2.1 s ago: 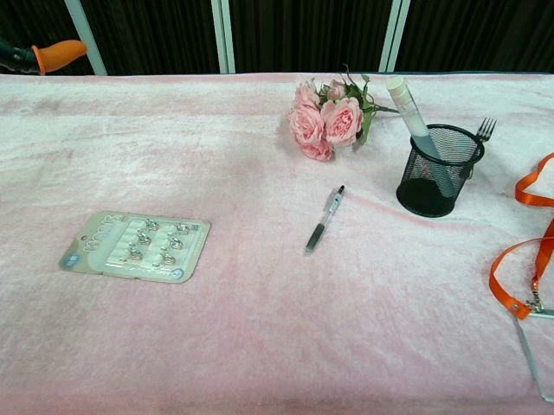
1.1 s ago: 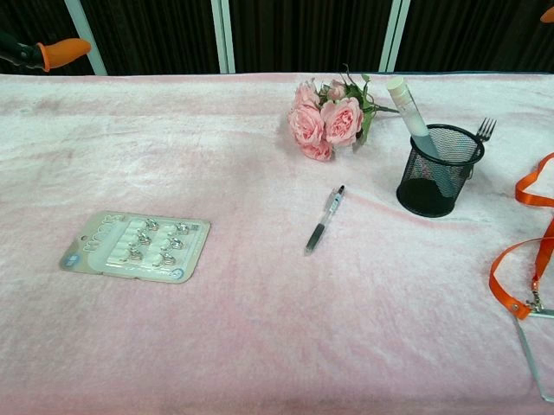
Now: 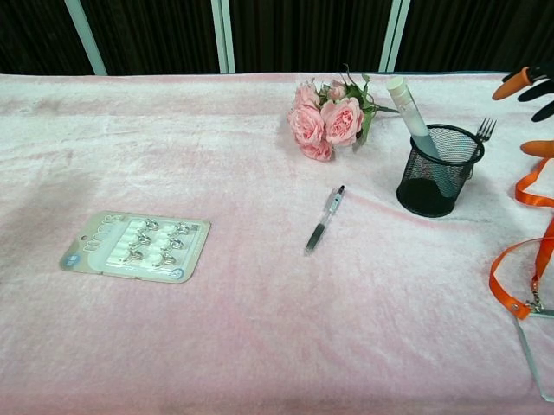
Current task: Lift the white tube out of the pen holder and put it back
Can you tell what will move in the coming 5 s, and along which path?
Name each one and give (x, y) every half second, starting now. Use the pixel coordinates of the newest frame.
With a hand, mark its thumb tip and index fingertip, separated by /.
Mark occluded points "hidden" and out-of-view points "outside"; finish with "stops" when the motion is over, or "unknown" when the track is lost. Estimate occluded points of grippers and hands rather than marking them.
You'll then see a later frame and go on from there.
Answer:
white capped tube: (421, 137) (421, 137) (420, 137) (418, 137) (420, 135) (419, 125) (421, 60) (419, 3) hidden (394, 46) (375, 41)
right robot hand: (523, 148)/(495, 97) (464, 142)/(445, 110) (431, 142)/(421, 121) (420, 149)/(418, 126) (422, 147)/(421, 126) (421, 139)/(421, 117) (420, 95)/(425, 73) outside outside (407, 111)/(401, 72) outside

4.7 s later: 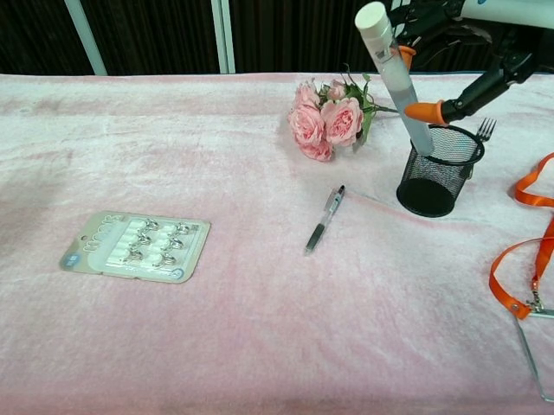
white capped tube: (396, 80) (357, 7) (350, 2) (398, 54) (385, 30) hidden hidden (421, 15) (447, 31) (449, 59) (441, 94)
right robot hand: (407, 111)/(401, 72) outside outside (403, 72)/(385, 53) (390, 59)/(376, 37) outside outside (420, 32)/(423, 5) (445, 46)/(452, 18) (447, 73)/(453, 49) (440, 110)/(445, 86)

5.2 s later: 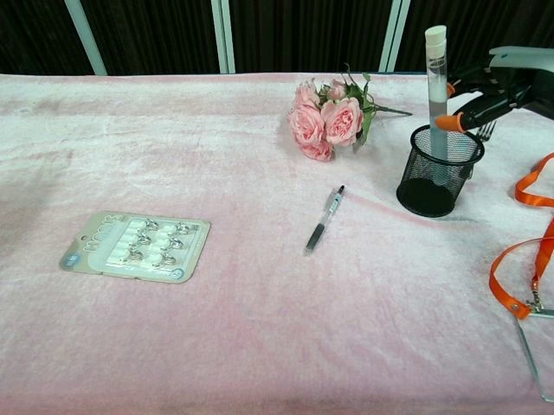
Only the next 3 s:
white capped tube: (438, 105) (431, 131) (432, 136) stops
right robot hand: (437, 122)/(441, 98) (431, 144)/(433, 122) (433, 149)/(434, 127) (440, 145)/(432, 128) (455, 123)/(439, 105) (487, 60)/(464, 22) outside

